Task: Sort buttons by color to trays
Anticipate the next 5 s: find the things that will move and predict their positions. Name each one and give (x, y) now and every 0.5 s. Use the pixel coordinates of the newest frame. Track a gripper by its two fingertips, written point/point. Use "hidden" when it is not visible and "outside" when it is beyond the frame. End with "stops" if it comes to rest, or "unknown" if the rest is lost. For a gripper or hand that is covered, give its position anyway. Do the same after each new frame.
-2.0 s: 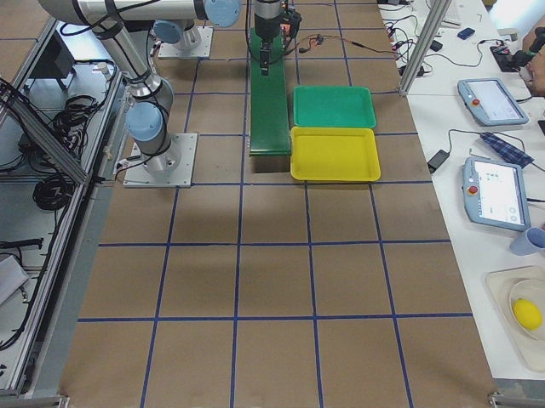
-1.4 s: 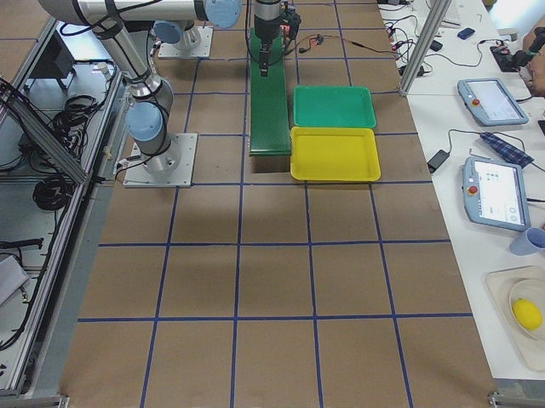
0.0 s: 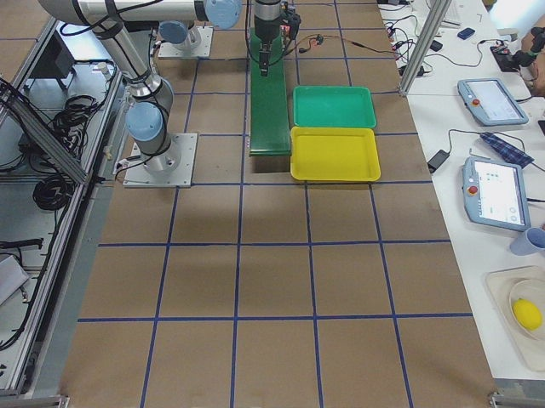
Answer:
robot's left gripper: outside outside/(279, 4) (279, 9)/(284, 18) (284, 15)/(291, 23) (286, 20)/(292, 28) (286, 26)/(292, 33) (286, 28)/(292, 36) (286, 31)/(291, 37) (287, 33)/(290, 38) (289, 27)/(292, 32) (287, 17)/(290, 22)

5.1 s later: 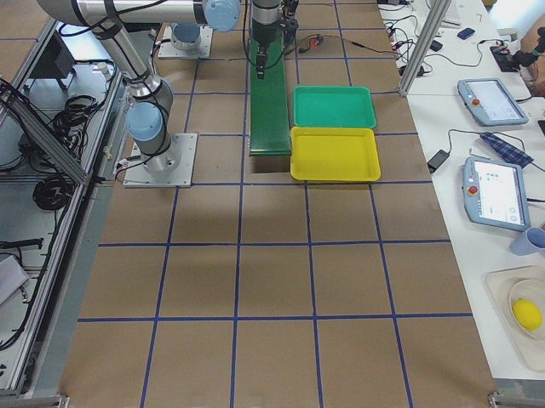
orange cylinder: hidden hidden hidden (268, 60) (268, 64) (268, 67) (268, 70) (268, 73) (267, 76) (267, 79) (267, 82)
robot's left gripper: (287, 17)/(289, 22) (276, 33)/(282, 38) (267, 52)/(276, 57) (264, 53)/(275, 60) (272, 34)/(284, 42) (273, 15)/(280, 24) (269, 14)/(272, 23) (272, 18)/(272, 26) (271, 21)/(271, 26) (270, 20)/(270, 23) (275, 20)/(277, 23)

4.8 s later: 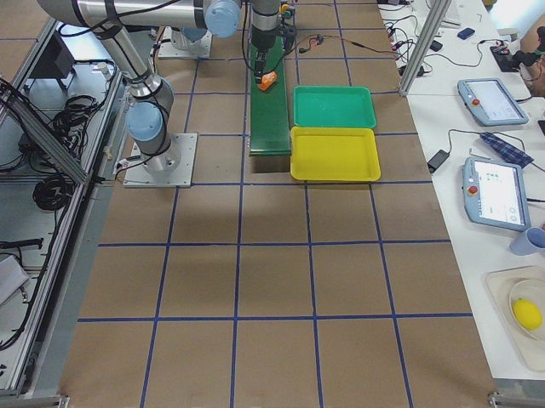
orange cylinder: (267, 81) (267, 84) (267, 87) (267, 89) (267, 92) (267, 96) (267, 99) (267, 102) (267, 106) (267, 109) (267, 112)
robot's left gripper: (271, 19)/(273, 22) (277, 24)/(280, 27) (273, 37)/(278, 40) (264, 37)/(269, 41) (264, 30)/(275, 37) (270, 13)/(277, 22) (288, 2)/(291, 13) (297, 6)/(302, 15) (292, 10)/(300, 18) (287, 15)/(295, 21) (285, 15)/(292, 21)

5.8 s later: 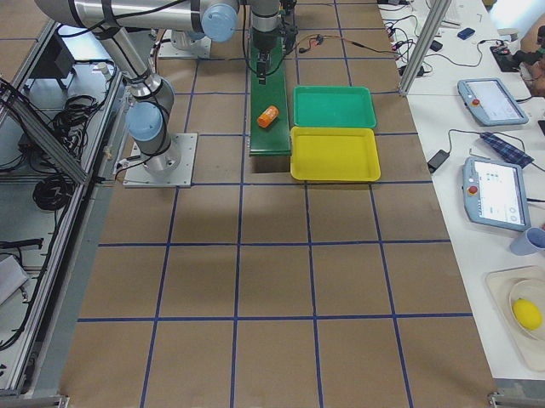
orange cylinder: (267, 116) (267, 120) (267, 123) (267, 126) (268, 130) (267, 133) (266, 136) (266, 139) (266, 143) (264, 158) (262, 181)
green push button: hidden hidden hidden (265, 73) (265, 76) (265, 79) (265, 81) (265, 84) (265, 87) (265, 90) (265, 93)
robot's left gripper: (287, 16)/(290, 18) (286, 13)/(290, 15) (279, 16)/(285, 18) (270, 38)/(276, 39) (264, 41)/(276, 44) (268, 19)/(283, 25) (268, 4)/(275, 14) (270, 4)/(270, 13) (273, 9)/(272, 17) (274, 12)/(273, 19) (273, 14)/(273, 18)
robot's right gripper: (267, 67)/(263, 84) (267, 67)/(263, 83) (267, 67)/(263, 84) (266, 66)/(260, 83) (268, 66)/(256, 81) (269, 72)/(251, 83) (269, 68)/(248, 76) (280, 68)/(259, 76) (279, 74)/(258, 80) (279, 77)/(258, 80) (281, 88)/(260, 91)

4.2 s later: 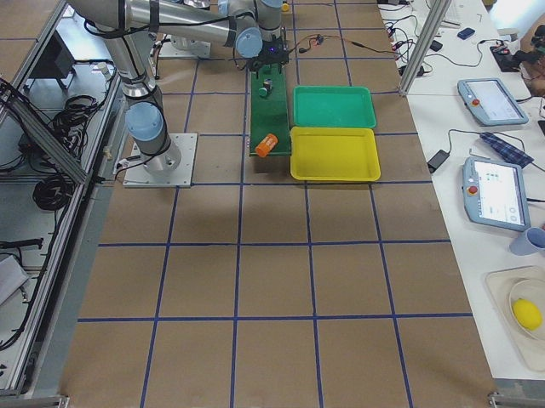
orange cylinder: (266, 145) (263, 168) (260, 191) (254, 193) stops
green push button: (265, 88) (265, 91) (265, 94) (266, 97) (268, 99) (271, 99) (274, 99) (278, 99) (293, 100) (309, 100) (313, 104)
robot's left gripper: (274, 11)/(273, 19) (274, 14)/(273, 19) (274, 13)/(274, 17) (277, 14)/(280, 17) (272, 19)/(278, 21) (269, 36)/(276, 38) (268, 40)/(277, 43) (271, 19)/(284, 25) (272, 5)/(280, 12) (268, 0)/(270, 7) (267, 3)/(269, 11)
robot's right gripper: (279, 74)/(258, 79) (279, 80)/(258, 83) (281, 92)/(261, 95) (280, 92)/(260, 95) (276, 95)/(255, 96) (278, 103)/(257, 103) (275, 107)/(259, 107) (281, 100)/(273, 100) (300, 90)/(293, 91) (316, 98)/(309, 100) (315, 103)/(308, 104)

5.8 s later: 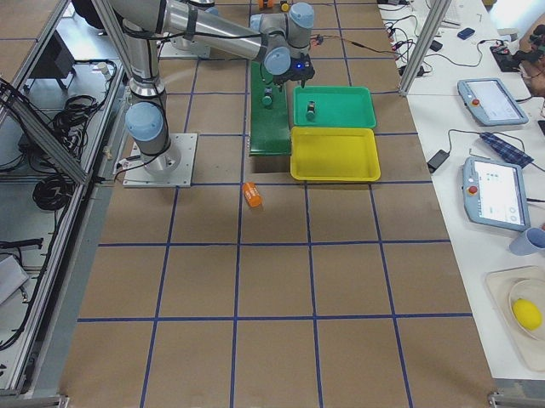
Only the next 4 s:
green push button: (267, 97) (267, 100) (268, 104) (269, 105) (271, 104) (274, 102) (282, 99) (304, 102) (325, 104)
orange cylinder: (265, 3) (268, 4) (275, 7) (278, 13) hidden hidden hidden hidden hidden
robot's left gripper: (267, 8)/(268, 12) (270, 9)/(272, 13) (275, 11)/(280, 14) (277, 20)/(284, 23) (268, 37)/(277, 40) (263, 39)/(277, 43) (275, 19)/(290, 23) (278, 3)/(292, 6) (278, 1)/(292, 2)
robot's right gripper: (301, 88)/(280, 92) (277, 97)/(256, 98) (278, 98)/(257, 100) (278, 102)/(257, 103) (277, 107)/(257, 109) (272, 109)/(265, 110) (286, 100)/(279, 102) (316, 97)/(310, 101) (329, 95)/(323, 99)

